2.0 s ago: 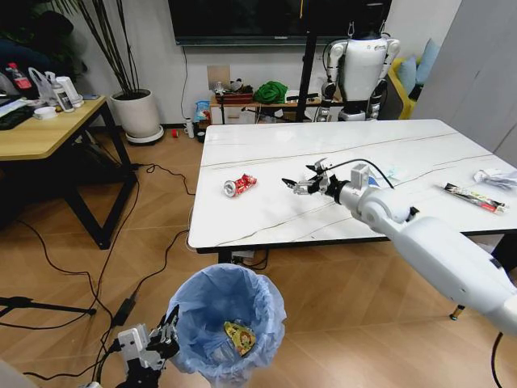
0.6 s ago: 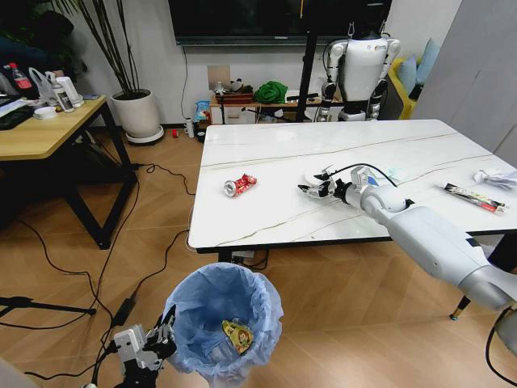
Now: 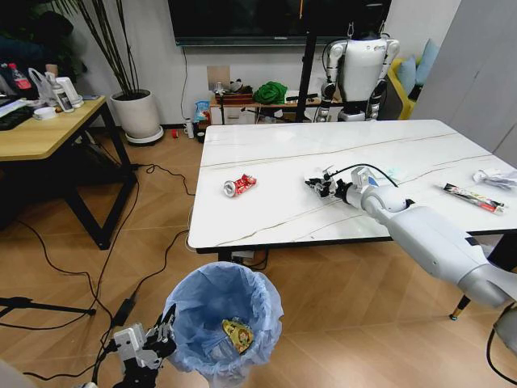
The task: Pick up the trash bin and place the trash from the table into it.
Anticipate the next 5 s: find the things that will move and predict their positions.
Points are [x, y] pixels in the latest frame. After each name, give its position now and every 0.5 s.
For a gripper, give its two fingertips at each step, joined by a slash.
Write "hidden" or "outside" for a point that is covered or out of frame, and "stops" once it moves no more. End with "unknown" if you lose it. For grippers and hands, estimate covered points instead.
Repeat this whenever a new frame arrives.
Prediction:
trash bin with blue liner: [225, 322] [231, 323] [235, 324] [233, 320] [230, 315] [229, 317] [230, 322] [227, 323] [225, 322] [223, 320] [221, 319]
white plastic cup lid: [314, 177] [305, 168] [264, 171] [243, 236] [237, 268] [232, 309] [229, 343] [226, 347] [224, 346] [223, 343] [222, 341]
yellow snack wrapper: [238, 335] [244, 337] [248, 338] [248, 331] [245, 326] [244, 327] [244, 334] [241, 337] [239, 336] [238, 334] [237, 332]
robot's left gripper: [172, 308]/[172, 308] [178, 308]/[178, 308] [185, 307]/[185, 307] [181, 303]/[181, 303] [177, 300]/[178, 300] [177, 300]/[177, 300] [178, 308]/[178, 308] [176, 310]/[176, 310] [173, 309]/[173, 309] [171, 307]/[171, 307] [169, 306]/[169, 305]
robot's right gripper: [309, 182]/[307, 183] [298, 172]/[298, 172] [256, 180]/[256, 180] [234, 259]/[234, 260] [228, 288]/[228, 288] [234, 284]/[228, 306] [251, 214]/[230, 245] [253, 180]/[227, 194] [248, 184]/[223, 197] [233, 178]/[210, 190] [241, 177]/[218, 187]

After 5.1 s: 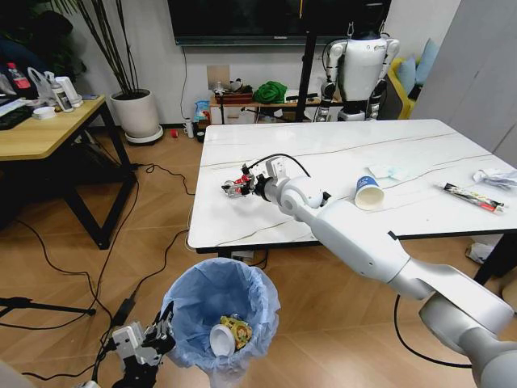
trash bin with blue liner: [221, 318] [221, 319] [221, 318] [221, 318] [221, 318] [228, 318] [226, 314] [224, 312] [223, 311] [226, 311] [231, 312]
crushed red soda can: [240, 186] [240, 186] [240, 186] [239, 186] [236, 187] [242, 180] [217, 217] [221, 247] [234, 273] [235, 295] [226, 313]
robot's left gripper: [169, 305]/[169, 305] [169, 306]/[169, 306] [169, 305]/[169, 305] [169, 305]/[169, 305] [169, 305]/[169, 305] [175, 304]/[175, 304] [171, 299]/[171, 298] [170, 299]/[170, 298] [170, 298]/[170, 298] [171, 297]/[171, 297] [178, 297]/[178, 297]
robot's right gripper: [245, 176]/[223, 187] [244, 178]/[223, 188] [242, 180]/[222, 190] [236, 183]/[225, 189] [232, 187]/[228, 189] [244, 175]/[240, 177] [206, 226]/[202, 231] [233, 265]/[230, 272] [242, 276]/[234, 295] [256, 234]/[236, 266] [357, 155]/[326, 168]

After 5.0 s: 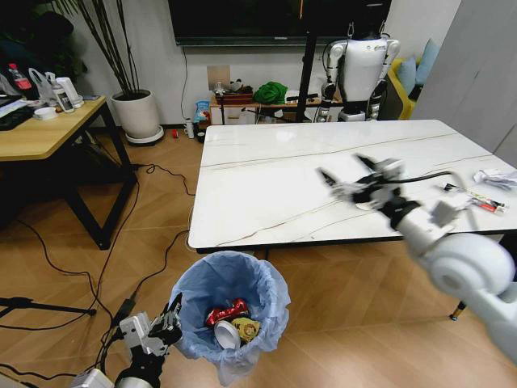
blue paper cup: [369, 193] [369, 193] [369, 193] [369, 193] [366, 193] [358, 194] [348, 194] [334, 194] [314, 195] [295, 196] [284, 196]
light blue face mask: hidden hidden hidden [387, 173] [385, 173] [378, 173] [370, 173] [358, 173] [343, 174] [327, 175] [318, 174]
robot's right gripper: [357, 155]/[326, 168] [443, 195]/[410, 199] [458, 229]/[423, 231] [456, 237]/[422, 237] [456, 241]/[423, 241] [456, 242]/[423, 241] [456, 244]/[423, 243] [454, 245]/[421, 244] [446, 247]/[414, 246] stops

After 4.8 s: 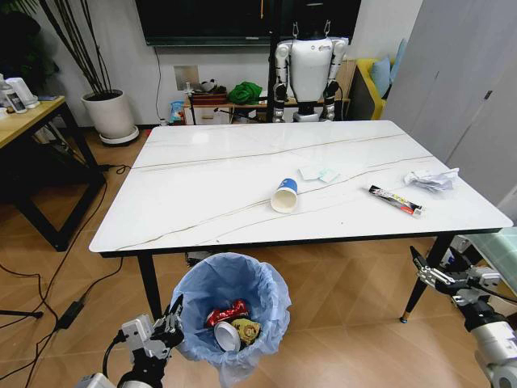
trash bin with blue liner: [231, 314] [230, 320] [224, 322] [220, 323] [218, 321] [218, 319] [217, 319] [219, 318] [227, 317] [233, 314] [232, 313]
white plastic cup lid: [227, 337] [225, 345] [217, 348] [214, 348] [213, 345] [213, 344] [213, 343] [215, 342] [223, 340] [230, 337] [230, 335]
crushed red soda can: [227, 314] [225, 321] [218, 324] [214, 324] [214, 322] [214, 321] [215, 320] [217, 320] [226, 317] [233, 314] [233, 313]
blue paper cup: [284, 196] [284, 196] [284, 196] [284, 196] [284, 196] [284, 196] [284, 195] [286, 195] [291, 197] [281, 239] [256, 301]
yellow snack wrapper: [246, 330] [244, 338] [237, 341] [233, 340] [232, 338] [232, 336] [232, 336] [233, 335] [242, 334] [249, 331] [248, 329]
robot's left gripper: [179, 298]/[179, 298] [177, 304]/[178, 304] [172, 309]/[172, 309] [167, 310]/[167, 310] [166, 307]/[166, 307] [166, 306]/[166, 306] [166, 305]/[166, 305] [166, 305]/[167, 305] [174, 302]/[174, 302] [181, 297]/[181, 297] [180, 296]/[180, 296]
robot's right gripper: [447, 247]/[414, 248] [425, 216]/[391, 225] [373, 199]/[342, 209] [333, 190]/[305, 197] [319, 185]/[293, 192] [306, 189]/[281, 198] [303, 188]/[289, 192] [298, 190]/[298, 190] [320, 186]/[319, 186] [283, 241]/[283, 241] [275, 277]/[275, 278]

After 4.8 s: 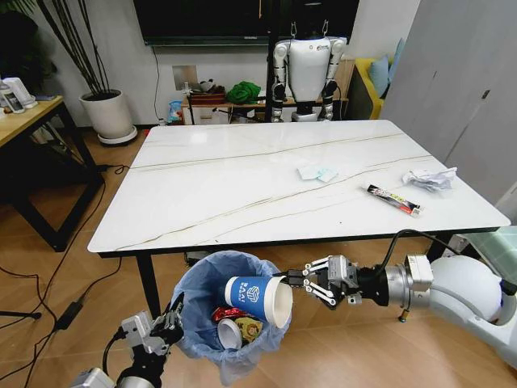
white plastic cup lid: [229, 335] [230, 337] [231, 339] [229, 343] [224, 344] [223, 341] [222, 340] [224, 339] [228, 339] [231, 335] [234, 333]
crushed red soda can: [233, 313] [232, 314] [232, 316] [230, 319] [225, 320] [223, 318] [222, 317] [224, 316] [228, 315] [232, 312] [235, 311]
blue paper cup: [259, 298] [252, 305] [245, 311] [241, 317] [235, 318] [233, 315] [232, 314] [234, 313] [238, 313] [241, 309] [244, 308]
light blue face mask: [317, 174] [317, 174] [317, 174] [317, 174] [317, 174] [317, 174] [315, 173] [310, 176] [300, 190] [269, 241] [250, 269]
yellow snack wrapper: [248, 328] [248, 331] [248, 334] [246, 338] [241, 339] [239, 336] [238, 335] [240, 335] [245, 334] [248, 330] [250, 328]
robot's left gripper: [180, 296]/[180, 296] [181, 297]/[181, 297] [180, 300]/[180, 300] [181, 303]/[181, 303] [174, 305]/[174, 305] [171, 303]/[172, 303] [170, 302]/[170, 302] [171, 301]/[171, 301] [178, 300]/[179, 300] [180, 297]/[180, 297] [182, 295]/[182, 295]
robot's right gripper: [277, 279]/[277, 279] [274, 268]/[273, 282] [317, 173]/[298, 188] [349, 164]/[326, 168] [325, 172]/[304, 178] [328, 166]/[308, 172] [325, 172]/[312, 175] [319, 175]/[318, 176] [316, 173]/[316, 173] [274, 220]/[274, 220] [254, 272]/[254, 272]

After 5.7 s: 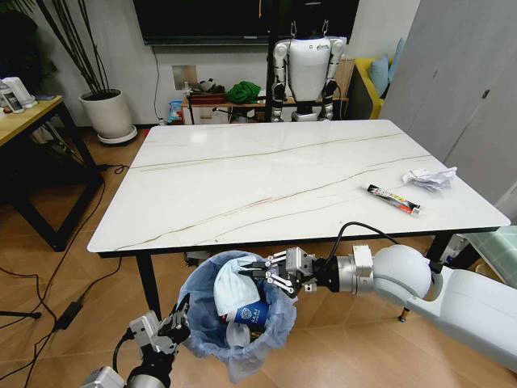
light blue face mask: [236, 285] [235, 310] [239, 328] [237, 328] [236, 327] [236, 326] [236, 325] [236, 326] [237, 326] stops
robot's right gripper: [242, 271]/[241, 274] [249, 253]/[245, 282] [315, 184]/[300, 212] [415, 166]/[391, 178] [468, 214]/[438, 222] [455, 251]/[427, 253] [459, 252]/[430, 255] [459, 251]/[431, 254] [459, 251]/[430, 255] [454, 233]/[425, 241] [417, 188]/[393, 193]

